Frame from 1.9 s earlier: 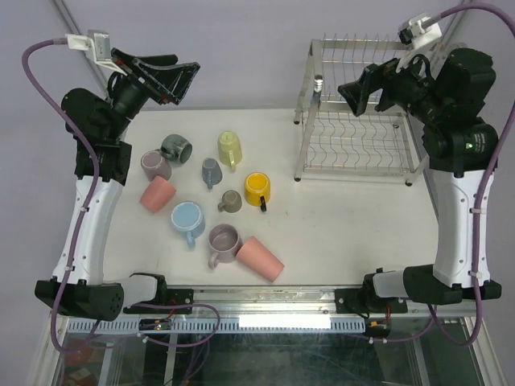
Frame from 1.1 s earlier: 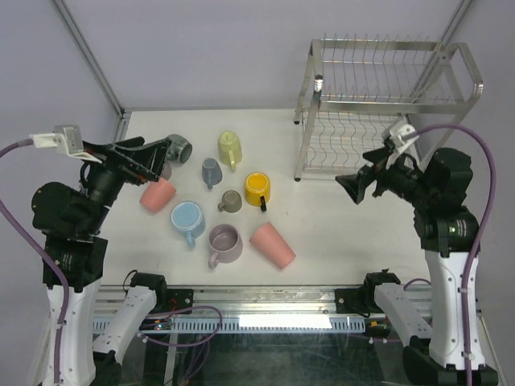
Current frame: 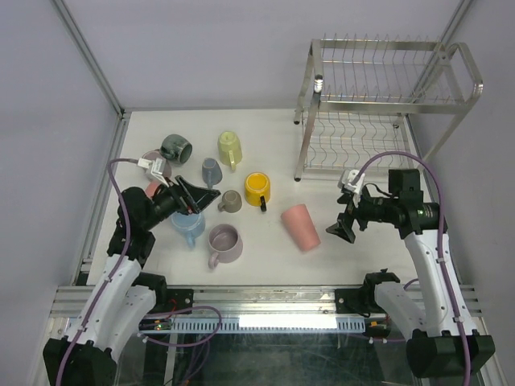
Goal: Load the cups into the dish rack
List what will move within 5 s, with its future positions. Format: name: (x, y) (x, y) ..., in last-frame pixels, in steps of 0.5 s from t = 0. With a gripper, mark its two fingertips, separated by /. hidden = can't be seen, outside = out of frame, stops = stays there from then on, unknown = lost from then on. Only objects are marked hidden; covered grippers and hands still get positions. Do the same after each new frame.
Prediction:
tall salmon-pink cup: (301, 227) (310, 224) (319, 221) (330, 219) (331, 219) (323, 220) (321, 221) (319, 223) (320, 224) (308, 214) (300, 216)
robot's left gripper: (207, 191)/(219, 191) (265, 211)/(279, 224) (287, 190)/(302, 207) (307, 194)/(317, 207) (306, 197)/(315, 212) (305, 206)/(311, 215) (308, 211)/(312, 217) (309, 214)/(312, 218) (311, 222)/(311, 222) (300, 217)/(301, 218) (291, 226)/(291, 227)
robot's right gripper: (327, 229)/(336, 202) (333, 244)/(346, 217) (325, 229)/(339, 207) (334, 220)/(348, 208) (330, 220)/(338, 212) (326, 225)/(333, 216) (324, 227)/(331, 218) (324, 229)/(331, 220) (324, 230)/(331, 220) (318, 221)/(322, 205) (314, 223)/(315, 201)

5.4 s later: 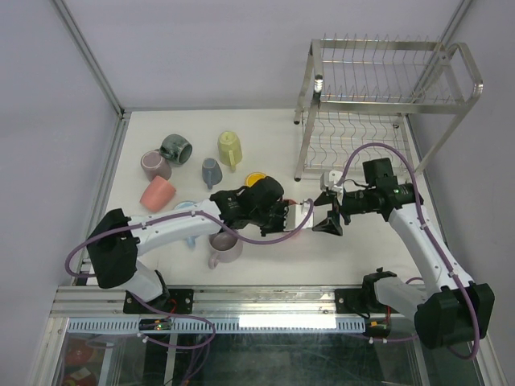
tall salmon-pink cup: (293, 218) (293, 219) (294, 220) (294, 220) (294, 220) (294, 220) (316, 201) (344, 174) (353, 149) (344, 145) (342, 144)
robot's left gripper: (287, 226)/(287, 230) (291, 212)/(292, 233) (270, 210)/(281, 234) (264, 207)/(276, 230) (260, 206)/(273, 228) (260, 207)/(273, 229) (260, 208)/(272, 229) (262, 207)/(274, 228) stops
robot's right gripper: (312, 228)/(313, 205) (313, 220)/(316, 199) (312, 220)/(317, 200) (326, 237)/(317, 218) (315, 224)/(306, 211) (308, 231)/(300, 222) (305, 225)/(304, 225) (346, 183)/(346, 182) (345, 155)/(346, 155) (335, 156)/(336, 155) (335, 157)/(336, 156)

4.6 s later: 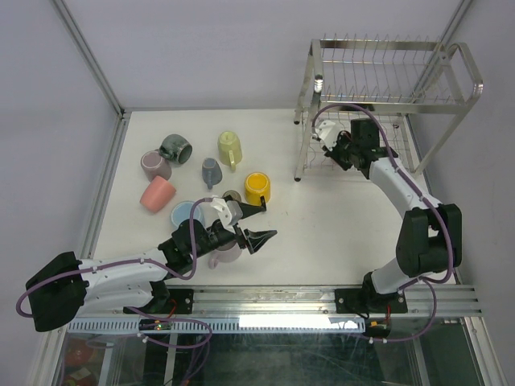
tall salmon-pink cup: (342, 145) (342, 144) (323, 145) (303, 146) (295, 144) (295, 148) (293, 150) (286, 150) (291, 158) (300, 179) (303, 200)
robot's left gripper: (264, 208)/(276, 230) (264, 208)/(276, 230) (262, 199)/(276, 223) (252, 192)/(256, 198) (271, 168)/(272, 168) (284, 152)/(285, 152) (281, 147)/(283, 147) (268, 144)/(271, 146) (280, 148)/(292, 154) (305, 179)/(318, 191) (310, 191)/(321, 205)
robot's right gripper: (335, 158)/(336, 156) (336, 156)/(336, 156) (325, 168)/(325, 167) (306, 162)/(306, 161) (304, 139)/(304, 139) (304, 144)/(304, 144) (305, 147)/(304, 147) (310, 152)/(310, 149) (327, 184)/(343, 165) (343, 190)/(359, 175) (343, 195)/(359, 180)

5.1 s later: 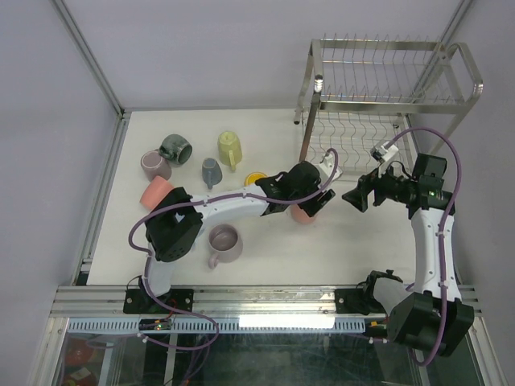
tall salmon-pink cup: (303, 206) (306, 207) (303, 209) (303, 209) (304, 208) (315, 196) (327, 181) (336, 153) (330, 137) (324, 129) (322, 118)
robot's left gripper: (311, 192)/(322, 206) (307, 192)/(321, 209) (294, 186)/(312, 204) (263, 194)/(281, 209) (259, 192)/(277, 207) stops
robot's right gripper: (343, 196)/(359, 181) (340, 203)/(354, 184) (331, 219)/(340, 193) (309, 220)/(315, 193) (299, 217)/(306, 191) (301, 213)/(305, 194) (324, 188)/(332, 168) (328, 160)/(342, 146) (323, 139)/(338, 129) (312, 128)/(328, 119) (310, 117)/(327, 110)

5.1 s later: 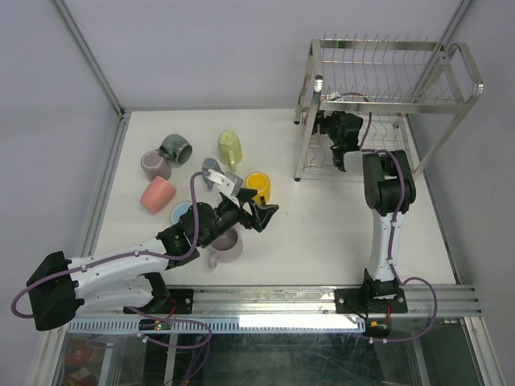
robot's left gripper: (259, 191)/(278, 205) (259, 191)/(278, 204) (258, 191)/(277, 204) (256, 191)/(275, 204) (253, 192)/(275, 207) (251, 193)/(274, 207) (245, 196)/(270, 210) (245, 203)/(260, 210) (228, 213)/(237, 218) (217, 215)/(227, 222) (217, 218)/(227, 226)
robot's right gripper: (310, 115)/(328, 108) (307, 111)/(325, 104) (305, 114)/(327, 105) (307, 125)/(329, 117) (318, 137)/(341, 127) (320, 162)/(340, 148) (319, 183)/(332, 160) (313, 208)/(319, 184) (307, 220)/(311, 199) stops

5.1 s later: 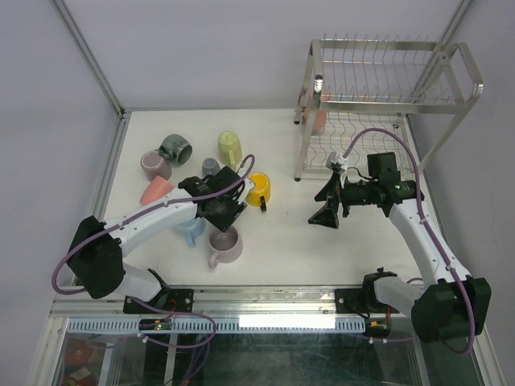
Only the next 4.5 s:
large mauve mug: (224, 244) (236, 240) (252, 236) (264, 220) (272, 194) (277, 164) (294, 153) (299, 152) (304, 152) (307, 161)
robot's left gripper: (217, 220)/(227, 228) (225, 229)/(226, 230) (237, 227)/(237, 227) (259, 216)/(260, 217) (260, 182)/(261, 183) (266, 154)/(266, 154) (284, 147)/(284, 147) (288, 146)/(289, 147) (286, 145)/(293, 151) (265, 171)/(278, 182)
robot's right gripper: (309, 220)/(314, 199) (309, 220)/(314, 199) (310, 220)/(315, 200) (318, 209)/(321, 187) (321, 190)/(321, 171) (316, 179)/(314, 169) (304, 177)/(303, 173) (300, 174)/(300, 177) (302, 175)/(301, 177) (307, 181)/(307, 182)

